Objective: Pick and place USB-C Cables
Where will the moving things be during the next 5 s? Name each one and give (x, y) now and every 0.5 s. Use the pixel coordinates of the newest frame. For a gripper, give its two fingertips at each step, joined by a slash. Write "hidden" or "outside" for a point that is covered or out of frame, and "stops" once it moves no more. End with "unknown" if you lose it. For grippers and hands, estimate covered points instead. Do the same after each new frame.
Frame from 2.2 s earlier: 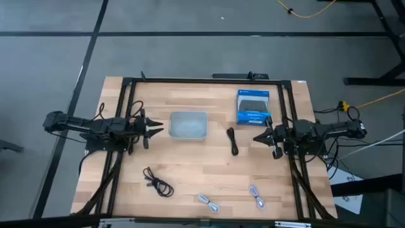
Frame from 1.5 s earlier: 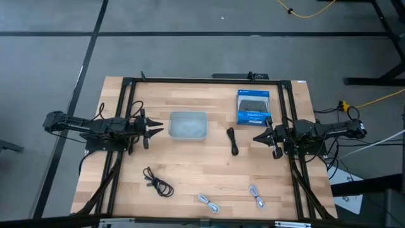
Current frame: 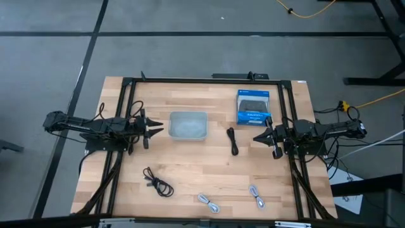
robot's left gripper: (164, 125)/(164, 129) (164, 125)/(164, 128) (164, 127)/(164, 131) (163, 122)/(164, 125) (155, 115)/(157, 117) (141, 138)/(144, 141) (137, 140)/(140, 142) (132, 142)/(137, 146) (131, 147)/(137, 151) (127, 150)/(133, 152) (129, 151)/(130, 152)

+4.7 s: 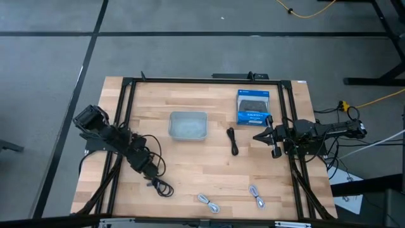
small black coiled cable: (133, 143) (139, 143) (167, 127) (193, 119) hidden hidden hidden (189, 129) stops
robot's left gripper: (129, 148)/(135, 150) (137, 151)/(137, 151) (166, 135)/(166, 135) (188, 124)/(189, 124) (187, 122)/(188, 127) (186, 128)/(187, 133) stops
robot's right gripper: (253, 138)/(253, 138) (253, 138)/(253, 138) (253, 138)/(253, 138) (253, 138)/(253, 138) (253, 138)/(253, 138) (259, 137)/(259, 137) (245, 143)/(245, 143) (237, 140)/(238, 140) (233, 143)/(236, 141) stops

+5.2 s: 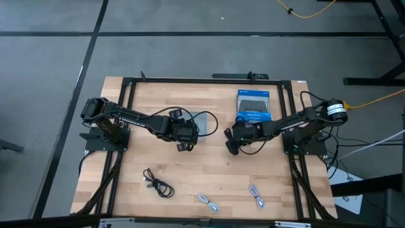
slim black bundled cable: (232, 141) (227, 141) (221, 141) (206, 125) (189, 122) (186, 125) (185, 127) (185, 127) (186, 127) (189, 127) (190, 127)
robot's left gripper: (187, 125)/(188, 130) (187, 123)/(188, 128) (169, 115)/(171, 120) (156, 127)/(159, 131) (145, 136)/(148, 139) (145, 132)/(148, 135) (147, 122)/(149, 125) (154, 120)/(154, 124) (162, 123)/(163, 128) (166, 120)/(166, 124) (167, 114)/(168, 119)
robot's right gripper: (232, 144)/(234, 143) (230, 144)/(232, 143) (222, 140)/(222, 140) (209, 124)/(209, 123) (190, 122)/(190, 122) (194, 126)/(195, 121) (235, 119)/(237, 114) (261, 118)/(264, 113) (273, 124)/(276, 121) stops

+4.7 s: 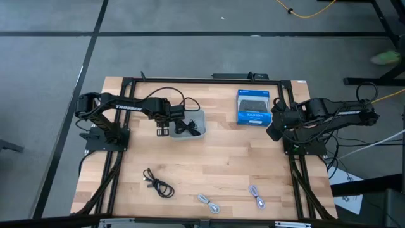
robot's left gripper: (165, 117)/(165, 121) (167, 113)/(167, 118) (166, 111)/(167, 116) (169, 109)/(170, 114) (163, 99)/(164, 103) (168, 138)/(169, 143) (163, 152)/(163, 158) (165, 159)/(166, 164) (168, 171)/(168, 177) (159, 178)/(158, 184) (158, 183)/(157, 189)
robot's right gripper: (272, 124)/(276, 121) (272, 124)/(275, 121) (272, 124)/(275, 121) (272, 124)/(275, 120) (270, 123)/(273, 120) (265, 134)/(268, 130) (260, 163)/(261, 159) (258, 184)/(262, 182) (256, 189)/(260, 186) stops

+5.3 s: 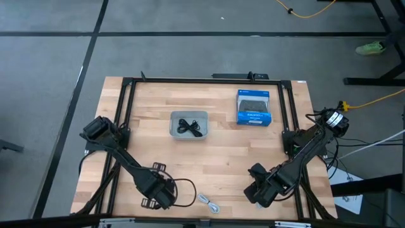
large black coiled cable: hidden hidden hidden (173, 182) (173, 181) (171, 179) (177, 172) (183, 132) (187, 122) stops
robot's left gripper: (158, 185)/(156, 190) (161, 186)/(159, 191) (165, 183)/(163, 188) (174, 182)/(173, 187) (173, 184)/(171, 188) (173, 186)/(173, 187) (179, 177)/(179, 177) (188, 130)/(188, 130) (192, 121)/(191, 125) (175, 133)/(176, 137) (171, 152)/(172, 156)
robot's right gripper: (254, 188)/(258, 185) (254, 188)/(258, 185) (254, 188)/(258, 185) (253, 189)/(257, 186) (253, 189)/(257, 186) (253, 189)/(257, 186) (254, 189)/(257, 186) (253, 189)/(257, 186) (253, 190)/(257, 187) (254, 196)/(257, 193) (257, 197)/(261, 194)

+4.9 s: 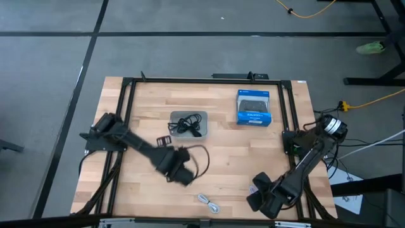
white bundled cable: (257, 196) hidden hidden (235, 175) (199, 133) (189, 128) (187, 132) stops
robot's left gripper: (170, 152)/(171, 156) (169, 159)/(170, 163) (169, 159)/(171, 163) (167, 164)/(169, 168) (167, 166)/(168, 171) (169, 165)/(171, 169) stops
robot's right gripper: (257, 197)/(261, 195) (255, 195)/(259, 193) (256, 192)/(258, 191) (232, 172)/(232, 172) (195, 135)/(195, 135) (192, 127)/(193, 123) (200, 151)/(202, 147) (212, 187)/(213, 180) (202, 196)/(203, 189) (206, 204)/(207, 197) (208, 197)/(208, 196)

